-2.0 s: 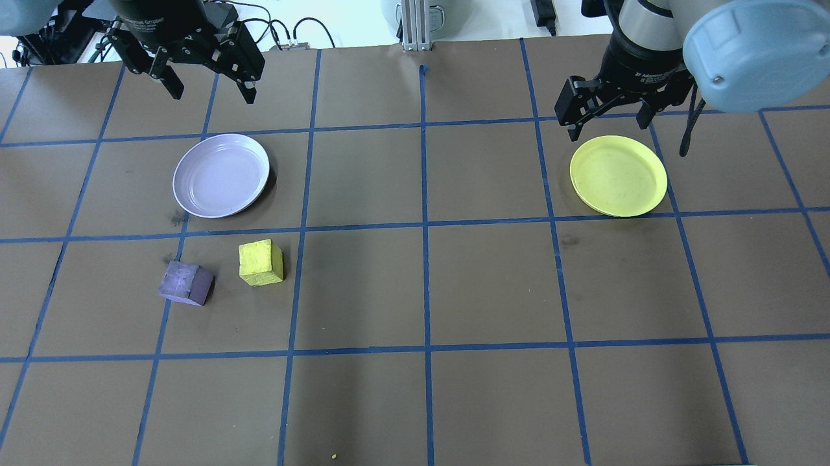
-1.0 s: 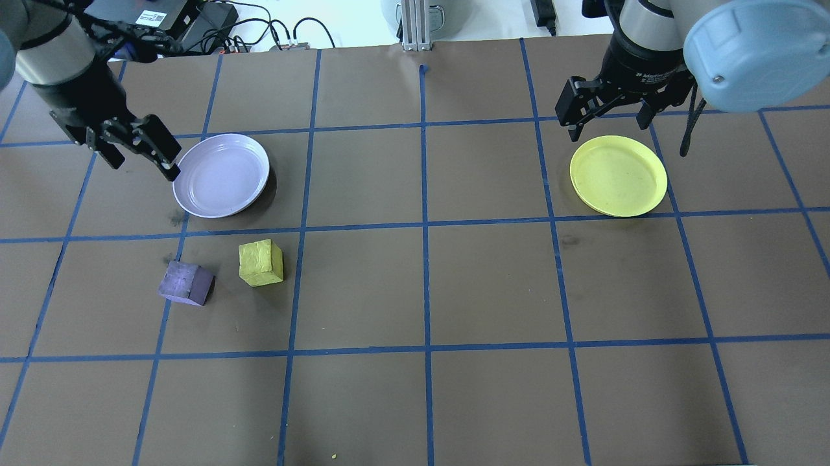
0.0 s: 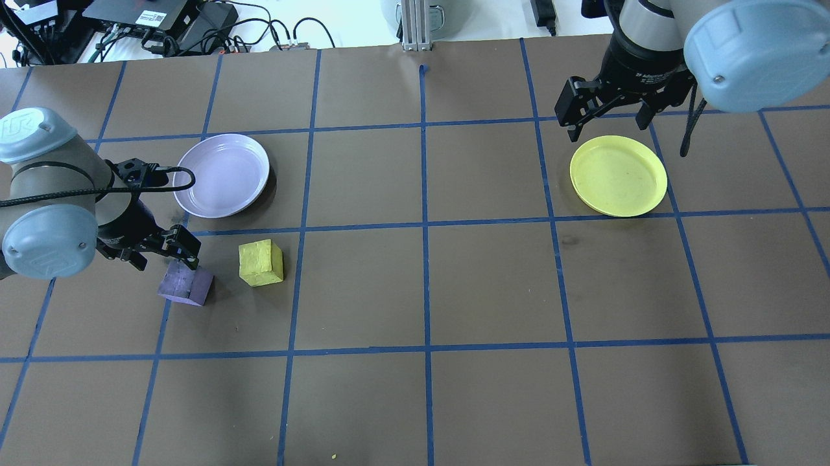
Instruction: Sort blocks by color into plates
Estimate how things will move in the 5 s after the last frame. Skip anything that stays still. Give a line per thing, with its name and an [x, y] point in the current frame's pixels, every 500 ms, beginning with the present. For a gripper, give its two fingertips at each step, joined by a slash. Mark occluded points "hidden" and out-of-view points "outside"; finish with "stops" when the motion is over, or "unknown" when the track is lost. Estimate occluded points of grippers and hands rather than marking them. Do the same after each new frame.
purple block: [187, 283] [187, 283] [187, 283] [185, 283] [182, 292] [148, 225] [178, 158] [191, 150] [209, 164] [220, 159] [220, 159]
robot's left gripper: [143, 266]/[192, 266] [149, 273]/[196, 273] [158, 277]/[198, 278] [175, 281]/[189, 281] [174, 290]/[184, 290] [140, 222]/[150, 221] [170, 154]/[180, 153] [175, 146]/[202, 143] [173, 150]/[211, 146] [176, 155]/[215, 150] [215, 171]/[255, 160]
robot's right gripper: [574, 136]/[638, 125] [574, 133]/[638, 123] [572, 131]/[635, 121] [571, 130]/[634, 121] [571, 130]/[635, 121] [573, 124]/[638, 114] [572, 124]/[636, 114] [571, 124]/[634, 115] [569, 122]/[633, 112] [568, 114]/[630, 104] [568, 112]/[630, 102]

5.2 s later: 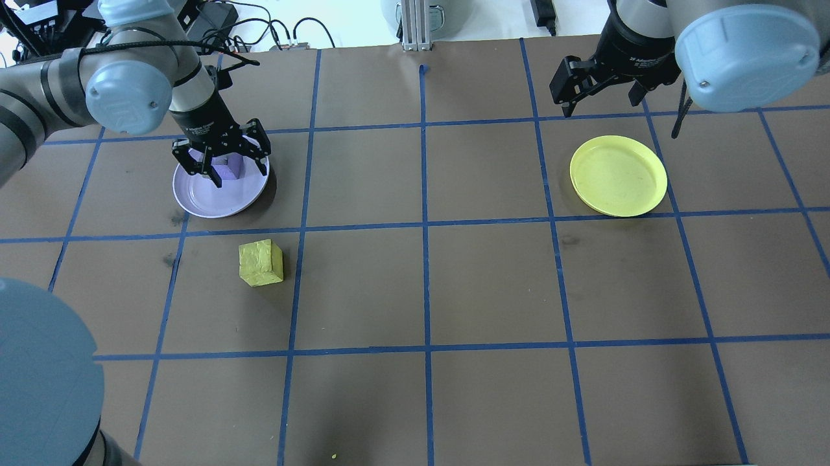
yellow block: [261, 261] [261, 261] [261, 261] [261, 261] [261, 261] [261, 261] [261, 261] [262, 262] [292, 260] [356, 263] [428, 269]
robot's left gripper: [222, 184]/[263, 173] [216, 223]/[257, 213] [216, 238]/[258, 226] [222, 245]/[264, 233] [227, 259]/[269, 248] [235, 262]/[276, 251] [240, 261]/[276, 253] [261, 262]/[262, 261] [282, 256]/[282, 256] [366, 246]/[366, 246] [430, 267]/[430, 267]

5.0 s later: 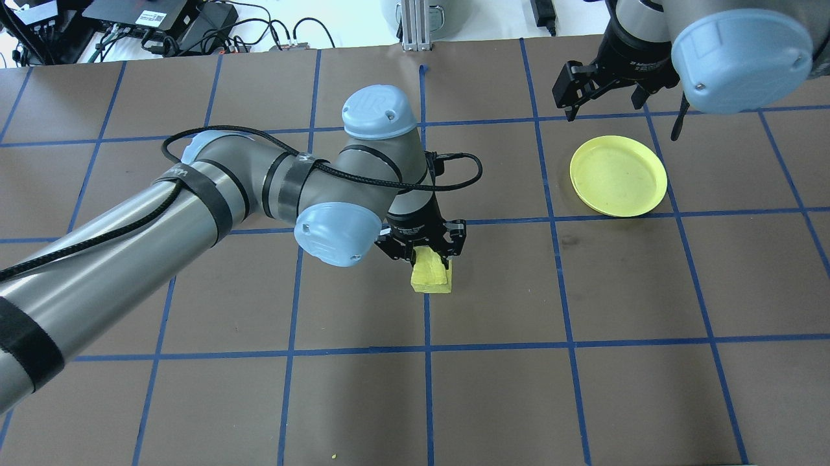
yellow block: [432, 269] [444, 284] [450, 294] stops
robot's left gripper: [432, 268]/[432, 268] [444, 285]/[450, 285] [427, 291]/[475, 291] [427, 287]/[477, 285] [417, 246]/[470, 241] [312, 188]/[366, 184] [258, 142]/[319, 141] [225, 112]/[291, 113] [204, 98]/[274, 98] [188, 87]/[262, 86] [202, 83]/[275, 81]
robot's right gripper: [571, 115]/[633, 104] [571, 115]/[633, 104] [571, 116]/[633, 103] [572, 116]/[632, 102] [572, 116]/[633, 101] [567, 135]/[630, 129] [540, 173]/[603, 173] [496, 227]/[556, 229] [453, 247]/[509, 251] [432, 276]/[484, 276] [430, 291]/[481, 289]

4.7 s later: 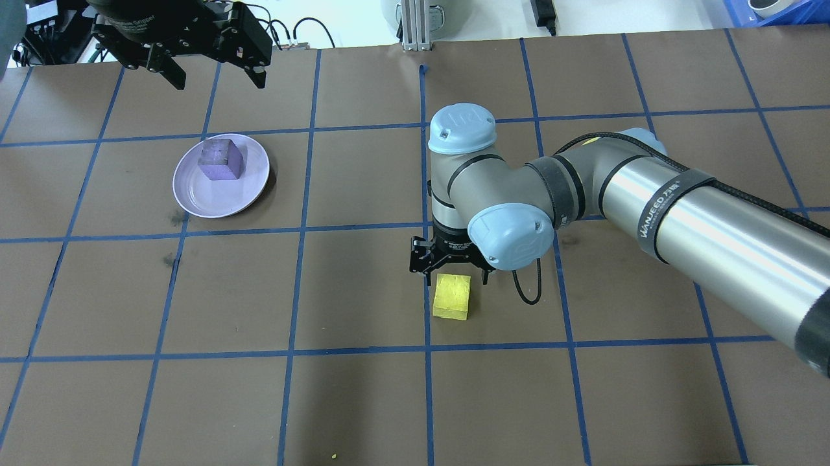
yellow block: [451, 296] [451, 296] [451, 296] [451, 290] [479, 234] [567, 162] [615, 151] [619, 161] stops
robot's left gripper: [187, 84]/[261, 82] [203, 77]/[276, 79] [186, 57]/[262, 59] [150, 142]/[228, 142] [123, 138]/[203, 137] [127, 139]/[208, 137] [127, 140]/[208, 137] [128, 139]/[209, 137] [129, 137]/[209, 135] [127, 132]/[208, 130] [94, 94]/[181, 92]
robot's right gripper: [430, 282]/[482, 281] [430, 294]/[481, 292] [449, 303]/[459, 302] [451, 299]/[451, 299] [465, 245]/[465, 245] [566, 155]/[566, 155] [624, 147]/[624, 147] [595, 172]/[640, 158] [605, 155]/[652, 140] [623, 139]/[680, 124] [607, 149]/[672, 144]

